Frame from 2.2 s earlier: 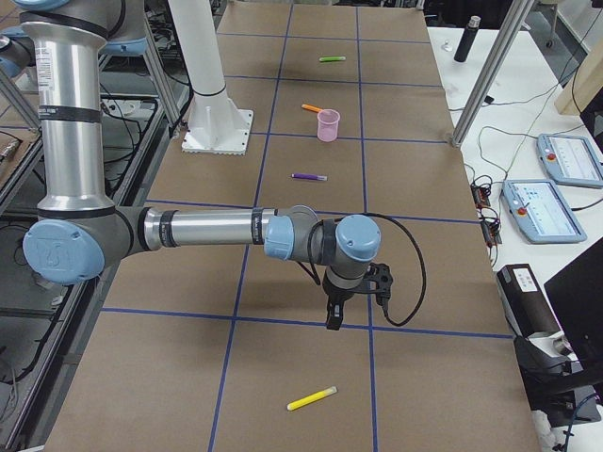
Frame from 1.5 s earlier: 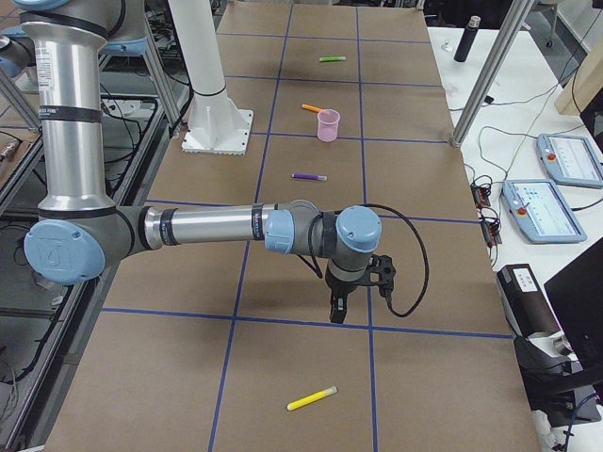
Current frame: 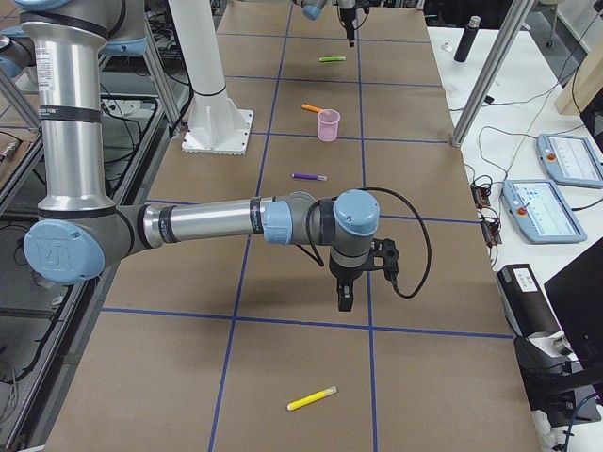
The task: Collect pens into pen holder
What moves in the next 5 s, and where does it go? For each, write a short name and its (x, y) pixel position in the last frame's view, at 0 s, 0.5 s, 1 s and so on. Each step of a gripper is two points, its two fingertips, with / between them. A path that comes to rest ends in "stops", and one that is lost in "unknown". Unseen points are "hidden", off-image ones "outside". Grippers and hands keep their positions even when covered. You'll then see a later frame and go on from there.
green pen: (332, 59) (332, 59) (332, 59) (332, 59) (332, 59) (342, 54) (356, 48) (371, 43) (373, 44) stops
robot's left gripper: (348, 42)/(351, 50) (342, 54)/(344, 63) (340, 58)/(342, 66) (339, 60)/(340, 65) (339, 62)/(340, 64) (346, 58)/(347, 60) (376, 46)/(376, 47) (389, 39)/(388, 40) (386, 44)/(386, 45) stops
robot's right gripper: (341, 273)/(343, 306) (341, 273)/(342, 305) (341, 272)/(343, 305) (342, 272)/(343, 305) (343, 271)/(344, 304) (346, 269)/(344, 302) (338, 291)/(341, 325) (331, 330)/(338, 364) (322, 351)/(332, 385) (320, 375)/(330, 407) (324, 385)/(332, 410)

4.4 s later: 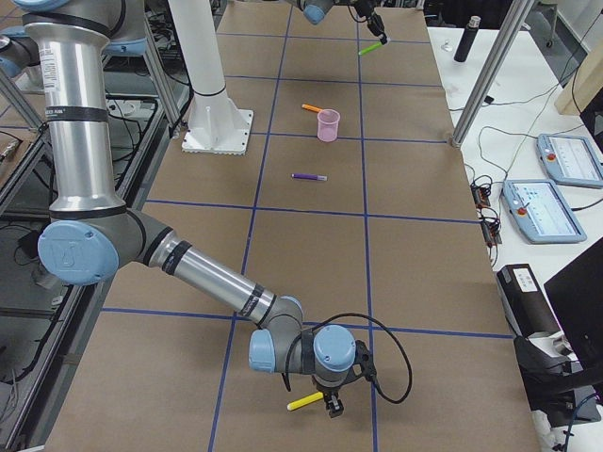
green pen: (371, 47) (371, 47) (371, 48) (371, 48) (371, 48) (371, 48) (370, 49) (361, 62) (346, 81) (337, 97) (337, 107)
yellow pen: (312, 398) (312, 398) (312, 398) (312, 399) (312, 399) (312, 400) (321, 393) (334, 369) (349, 334) (361, 307) (364, 292)
robot's left gripper: (386, 46)/(385, 47) (386, 46)/(385, 47) (386, 47)/(385, 48) (385, 47)/(385, 48) (385, 47)/(385, 48) (385, 47)/(384, 48) (385, 46)/(384, 47) (374, 59)/(372, 60) (355, 77)/(353, 77) (348, 99)/(346, 99) (347, 107)/(346, 107)
robot's right gripper: (319, 373)/(330, 405) (324, 384)/(333, 409) (320, 388)/(328, 413) (316, 389)/(323, 412) (315, 391)/(321, 409) (315, 393)/(319, 407) (321, 393)/(323, 399) (343, 358)/(345, 364) (356, 324)/(358, 330) (368, 299)/(370, 305) (371, 287)/(373, 293)

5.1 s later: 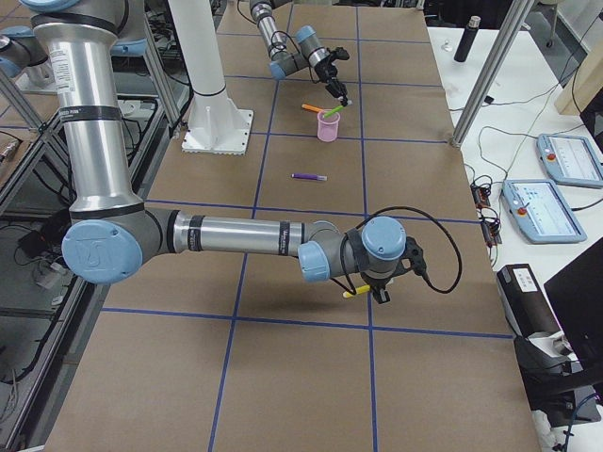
green pen: (336, 109) (330, 122) (328, 124) (328, 125) hidden hidden hidden hidden hidden hidden hidden
yellow pen: (366, 288) (372, 270) (379, 225) (383, 182) (375, 156) (368, 131) (363, 116) (363, 113) (362, 111) (360, 103) (356, 95)
robot's left gripper: (348, 108)/(346, 108) (348, 110)/(346, 110) (349, 104)/(341, 105) (351, 92)/(346, 97) (340, 83)/(337, 91) (326, 98)/(321, 107) (324, 106)/(319, 115) (322, 111)/(319, 117) (322, 113)/(319, 117) (326, 108)/(325, 110) (347, 82)/(346, 83)
robot's right gripper: (372, 283)/(374, 289) (377, 266)/(379, 272) (385, 230)/(387, 235) (385, 173)/(388, 177) (378, 142)/(380, 146) (370, 125)/(373, 129) (366, 110)/(368, 113) (364, 108)/(367, 112) (364, 108)/(366, 112) (365, 102)/(367, 106) (357, 91)/(359, 94)

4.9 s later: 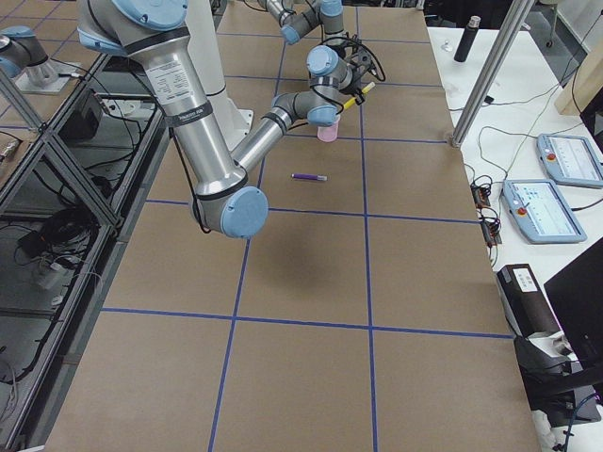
yellow pen: (358, 96) (349, 92) (341, 96) (333, 110) (329, 124) (328, 125) hidden hidden hidden hidden hidden
orange pen: hidden (354, 63) (355, 63) (357, 63) (359, 64) (364, 63) (362, 72) (357, 84) (353, 95) (349, 101) (341, 107)
robot's left gripper: (340, 90)/(339, 91) (359, 69)/(358, 70) (363, 65)/(362, 67) (364, 65)/(363, 67) (365, 66)/(365, 68) (374, 63)/(373, 64) (366, 75)/(365, 75) (361, 88)/(359, 88) (360, 95)/(359, 95) (355, 100)/(354, 100) (346, 108)/(345, 107)
robot's right gripper: (361, 93)/(363, 97) (350, 87)/(352, 90) (344, 94)/(345, 97) (334, 97)/(337, 103) (331, 89)/(340, 106) (339, 102)/(344, 121) (335, 130)/(334, 148) (331, 150)/(329, 166) (325, 161)/(323, 176) (324, 167)/(323, 182) (324, 165)/(322, 181)

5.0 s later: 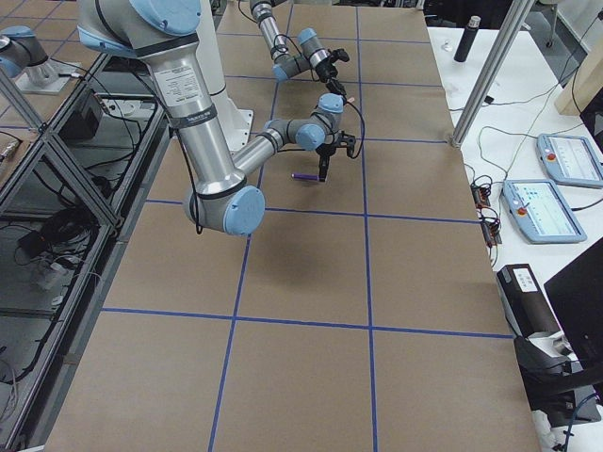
robot's left gripper: (346, 108)/(345, 107) (342, 111)/(340, 110) (347, 101)/(339, 98) (367, 77)/(361, 72) (372, 69)/(367, 64) stops
robot's right gripper: (324, 165)/(322, 181) (323, 166)/(322, 181) (324, 166)/(322, 181) (322, 167)/(320, 181) (320, 170)/(318, 183) (319, 173)/(317, 183) stops

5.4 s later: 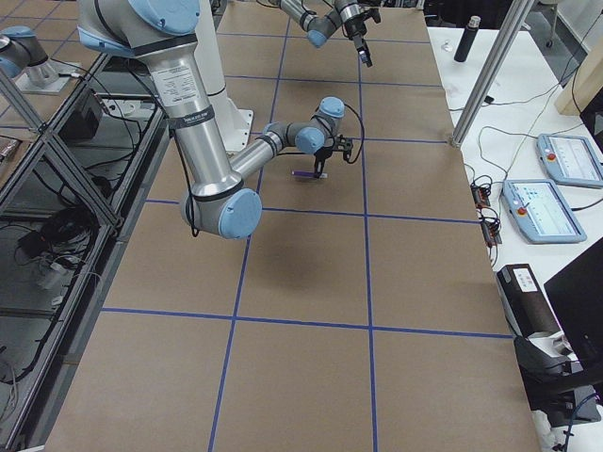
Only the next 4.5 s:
purple pen: (309, 174) (324, 146) (338, 117) (348, 96) (340, 99) (336, 102) (333, 104) (331, 109) (328, 117) (328, 118)
robot's left gripper: (370, 69)/(365, 66) (373, 63)/(370, 60) (380, 43)/(376, 43) (369, 29)/(366, 35) (375, 13)/(373, 23) (376, 11)/(375, 21) (375, 11)/(374, 22) (373, 13)/(372, 24) (372, 13)/(371, 24) (369, 3)/(366, 14)
robot's right gripper: (317, 174)/(316, 177) (334, 145)/(333, 149) (357, 102)/(358, 106) (353, 90)/(354, 94) (341, 92)/(342, 95) (342, 96)/(343, 99) (338, 99)/(339, 103) (337, 100)/(339, 106) (335, 87)/(342, 104) (354, 108)/(357, 125)

